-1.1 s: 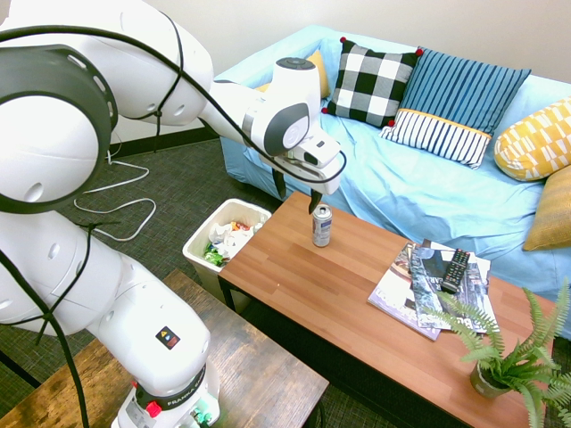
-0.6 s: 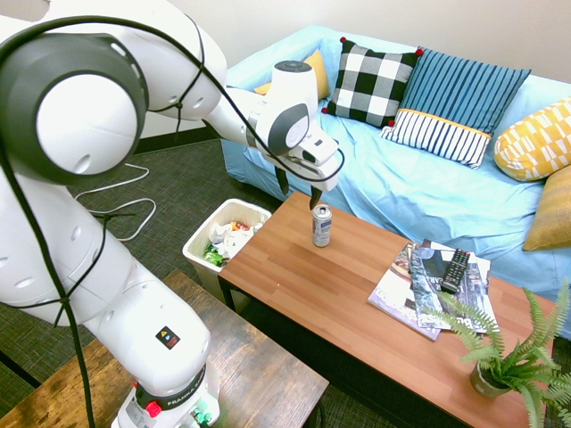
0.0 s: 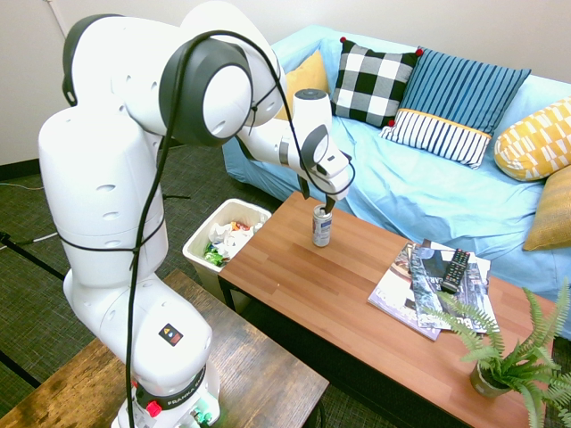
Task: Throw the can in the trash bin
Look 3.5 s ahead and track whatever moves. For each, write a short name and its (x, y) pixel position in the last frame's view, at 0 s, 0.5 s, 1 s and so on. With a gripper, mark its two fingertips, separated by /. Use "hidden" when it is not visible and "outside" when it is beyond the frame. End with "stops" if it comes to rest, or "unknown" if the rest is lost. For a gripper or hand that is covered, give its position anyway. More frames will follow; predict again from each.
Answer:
silver drink can: (322, 226) (322, 226) (322, 226) (322, 225) (306, 206) (261, 190) (232, 207) (233, 222)
gripper: (327, 211)/(308, 197) (328, 223)/(312, 209) (330, 233)/(316, 219) (330, 232)/(316, 217) (325, 221)/(317, 212) (258, 180)/(250, 176) (234, 207)/(225, 204) (235, 213)/(228, 210)

